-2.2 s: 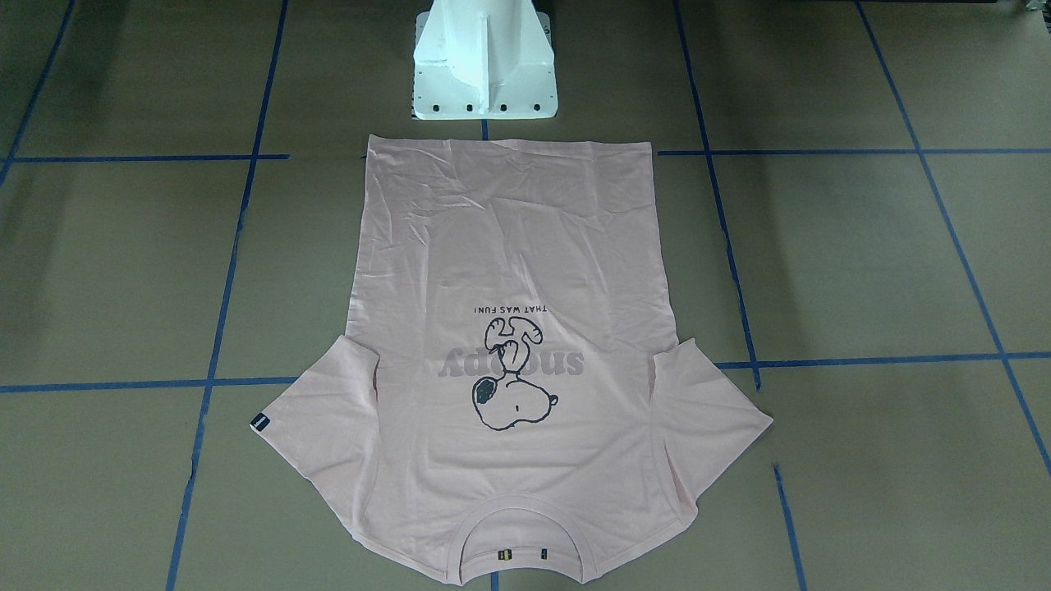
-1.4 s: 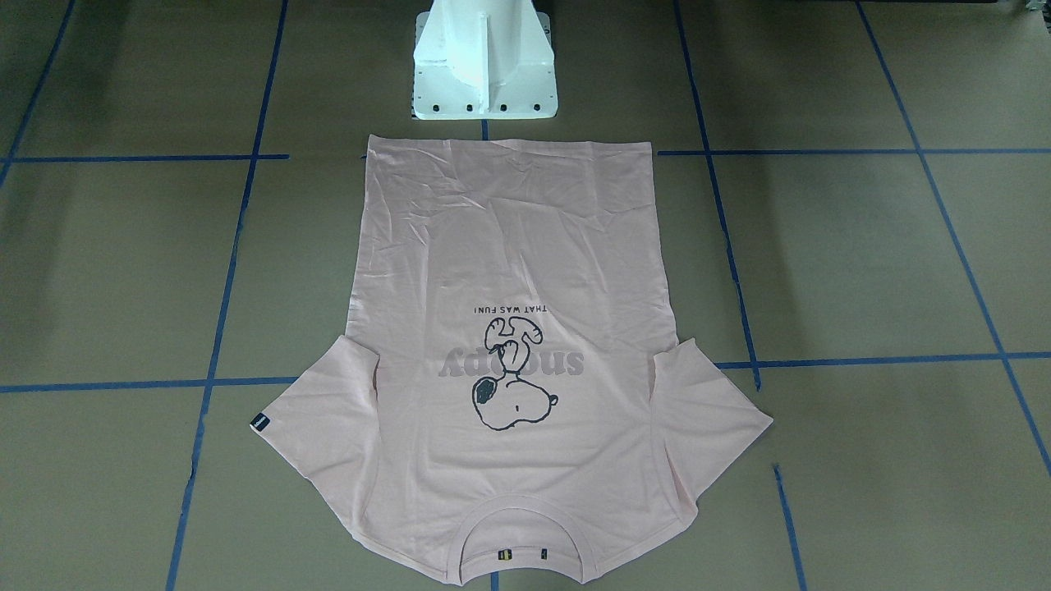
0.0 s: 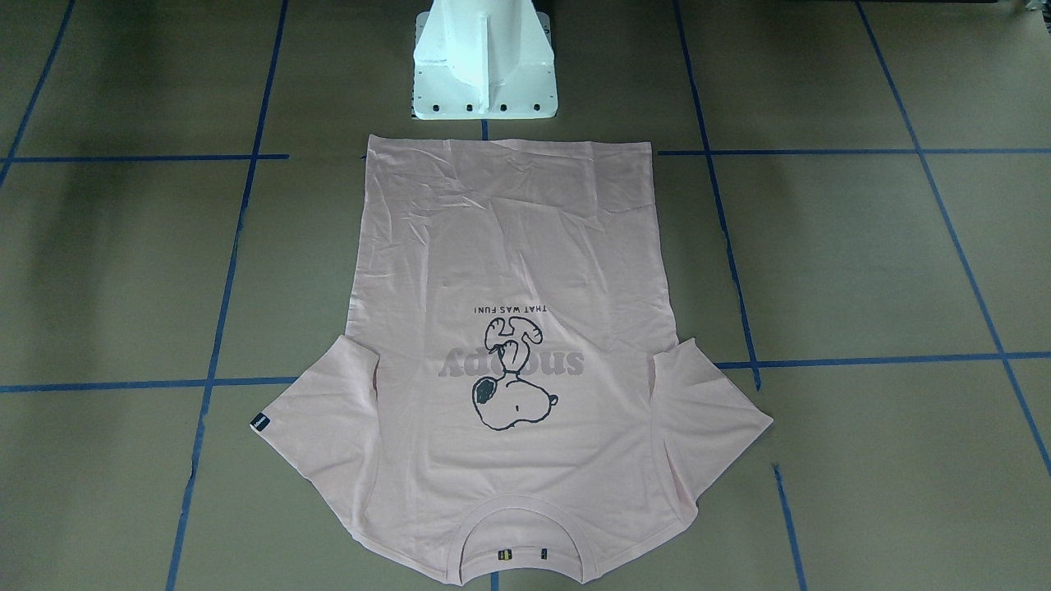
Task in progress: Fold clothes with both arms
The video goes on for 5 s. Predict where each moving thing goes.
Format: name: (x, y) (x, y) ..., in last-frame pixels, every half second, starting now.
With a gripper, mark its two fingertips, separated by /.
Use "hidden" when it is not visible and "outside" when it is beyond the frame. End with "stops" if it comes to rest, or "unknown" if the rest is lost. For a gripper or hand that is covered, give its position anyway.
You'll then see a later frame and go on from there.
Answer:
robot's left gripper: outside outside outside/(996, 332) (1023, 369)/(948, 331) stops
robot's right gripper: outside outside (72, 424)/outside (221, 428)/(164, 429) (257, 432)/(216, 434) (271, 428)/(232, 429) (274, 427)/(236, 428) (280, 424)/(243, 425) (278, 424)/(256, 425) (280, 429)/(279, 429) (345, 432)/(344, 431)

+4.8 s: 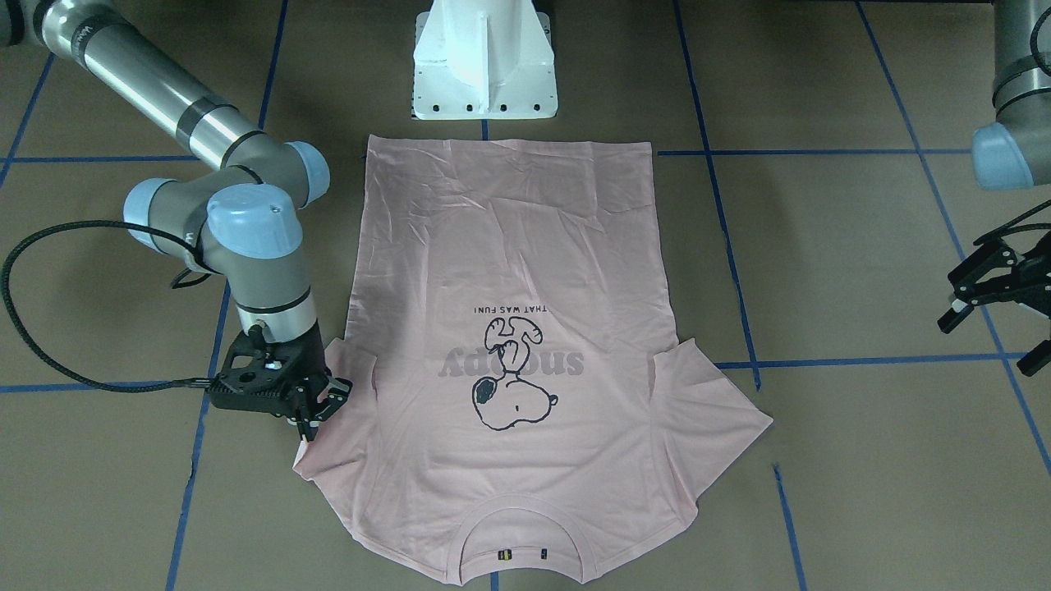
robot's left gripper: (1019, 370)/(944, 331) (1019, 370)/(944, 331) (1019, 370)/(944, 331) (999, 368)/(927, 330) (894, 385)/(831, 361) (833, 422)/(785, 415) (799, 434)/(759, 431) (786, 429)/(751, 426) (776, 426)/(748, 423) (761, 424)/(760, 424) (741, 409)/(740, 409)
robot's right gripper: (309, 435)/(308, 435) (392, 427)/(391, 427) (411, 423)/(409, 423) (430, 430)/(383, 424) (333, 452)/(254, 455) (166, 432)/(79, 446) (152, 428)/(65, 442) stops

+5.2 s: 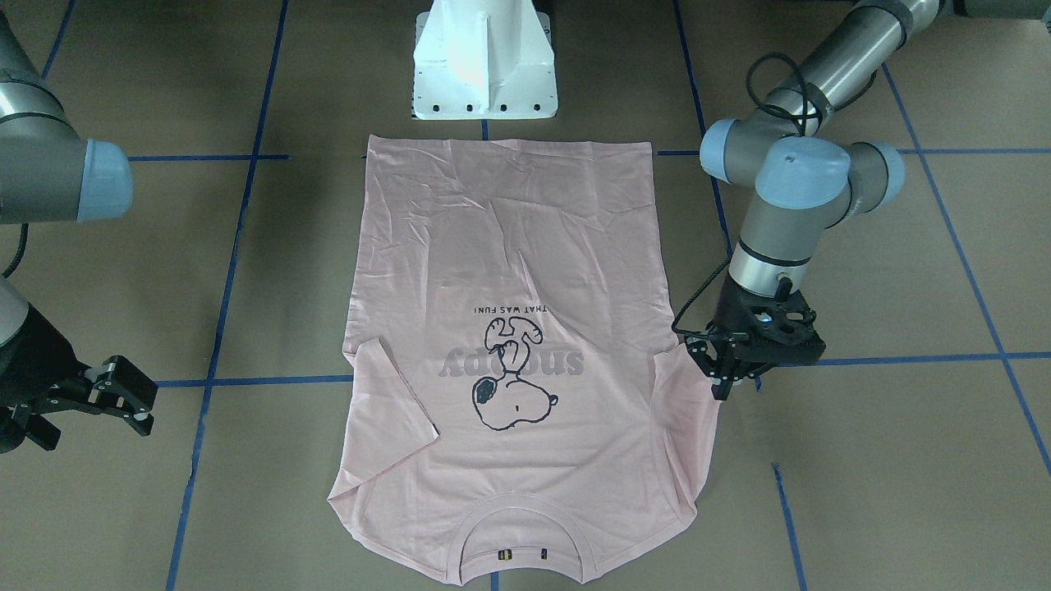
robot's left gripper: (720, 398)/(719, 398) (627, 399)/(626, 399) (614, 410)/(600, 412) (632, 357)/(568, 354) (661, 268)/(595, 256) (649, 203)/(593, 193) (654, 170)/(604, 167) (654, 160)/(621, 160) (653, 158)/(626, 158) stops
robot's right gripper: (148, 428)/(62, 442) (148, 429)/(62, 442) (154, 427)/(68, 441) (212, 397)/(133, 407) (335, 267)/(272, 267) (396, 162)/(343, 158) (401, 133)/(353, 130) stops

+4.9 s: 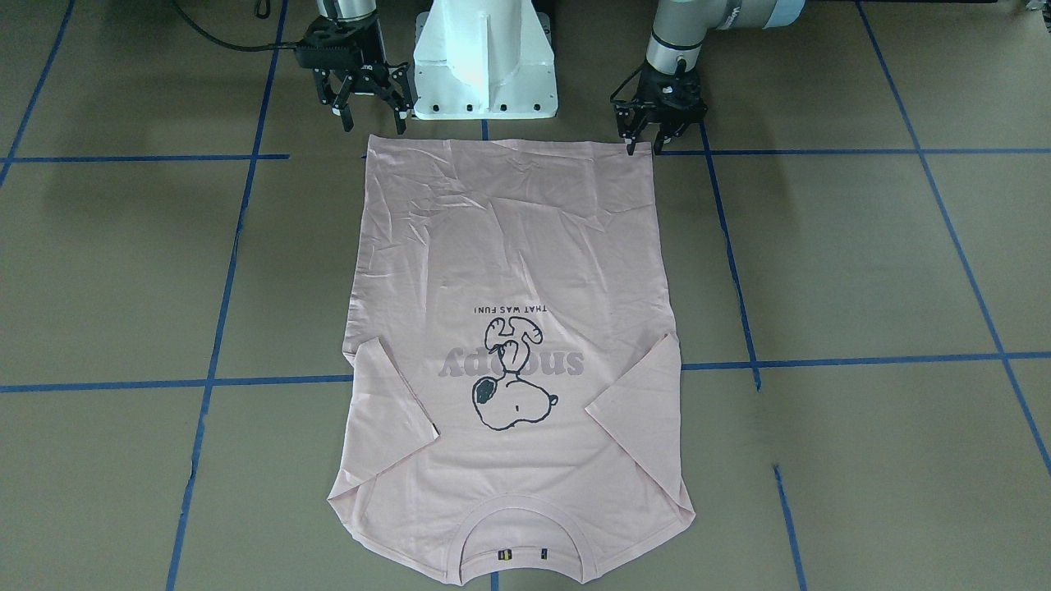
robot's left gripper: (654, 155)/(629, 155) (650, 150)/(626, 150) (649, 150)/(626, 150) (637, 151)/(636, 151) (633, 149)/(632, 149) (630, 149)/(629, 149) (630, 149)/(629, 149) (630, 149)/(629, 149) (626, 148)/(626, 147) (618, 94)/(617, 93) (627, 46)/(626, 45)
robot's right gripper: (401, 133)/(352, 130) (400, 133)/(352, 131) (400, 133)/(352, 131) (400, 135)/(352, 132) (398, 134)/(360, 131) (390, 141)/(363, 137) (386, 143)/(365, 140) (379, 144)/(372, 143) (375, 146)/(374, 146) (364, 108)/(362, 108) (316, 41)/(314, 41)

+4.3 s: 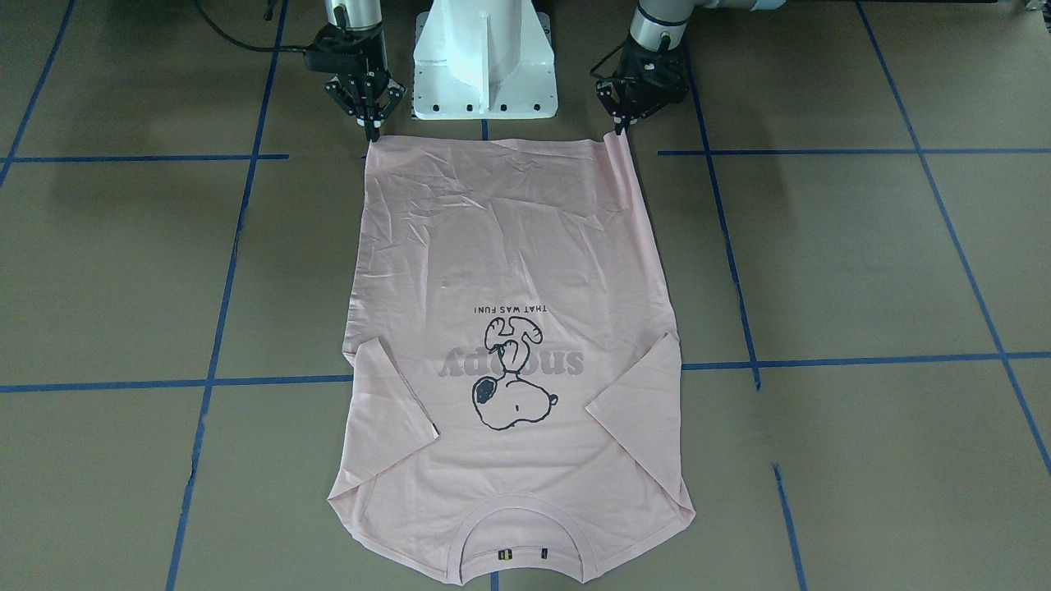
robot's left gripper: (619, 133)/(618, 133) (624, 53)/(622, 53) (636, 93)/(635, 93) (669, 240)/(668, 240) (675, 342)/(674, 342) (688, 391)/(687, 390) (693, 410)/(692, 410) (705, 410)/(672, 405) (744, 362)/(682, 346) (704, 291)/(666, 283) (666, 265)/(635, 259)
robot's right gripper: (374, 139)/(373, 139) (331, 59)/(329, 59) (319, 71)/(318, 71) (313, 237)/(312, 237) (319, 396)/(318, 396) (329, 440)/(328, 440) (329, 452)/(327, 451) (342, 451)/(318, 449) (322, 443)/(251, 447) (298, 439)/(226, 445) (294, 439)/(223, 444)

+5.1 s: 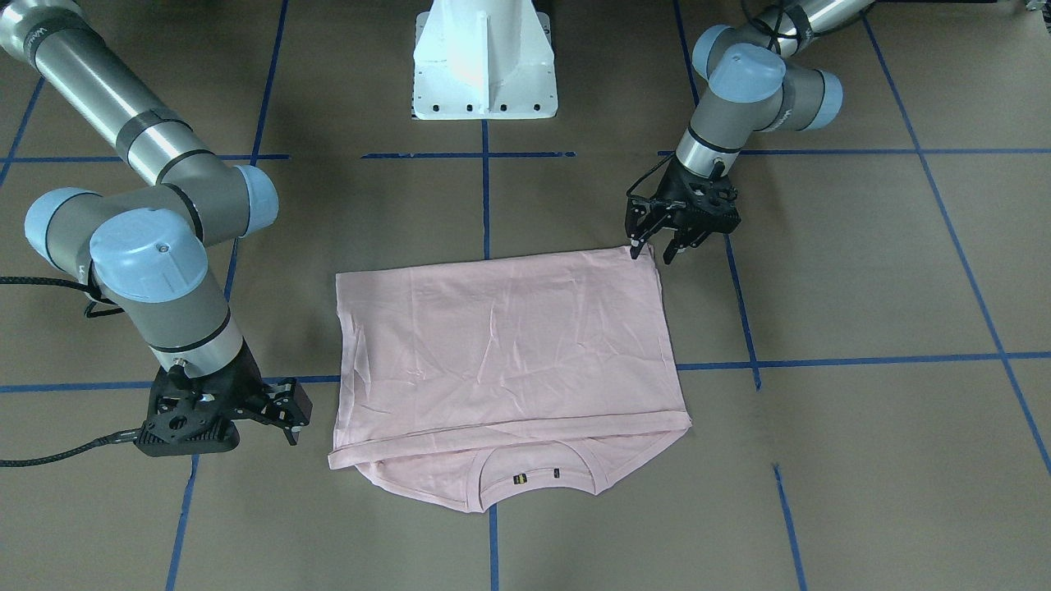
pink Snoopy T-shirt: (509, 373) (511, 374) (513, 375) (539, 393) (586, 424) (618, 440) (629, 443) stops
robot's left gripper: (664, 263)/(633, 258) (652, 257)/(632, 253) (642, 253)/(641, 252) (710, 313)/(708, 313) (787, 452)/(786, 451) (841, 513)/(836, 512) (836, 498)/(780, 483) (838, 493)/(766, 473) stops
robot's right gripper: (294, 438)/(222, 444) (293, 438)/(222, 443) (291, 438)/(220, 443) (290, 439)/(219, 443) (291, 439)/(220, 443) (308, 438)/(238, 439) (403, 429)/(340, 422) (478, 430)/(436, 422) (490, 430)/(451, 424) (496, 429)/(464, 425) (494, 430)/(462, 426)

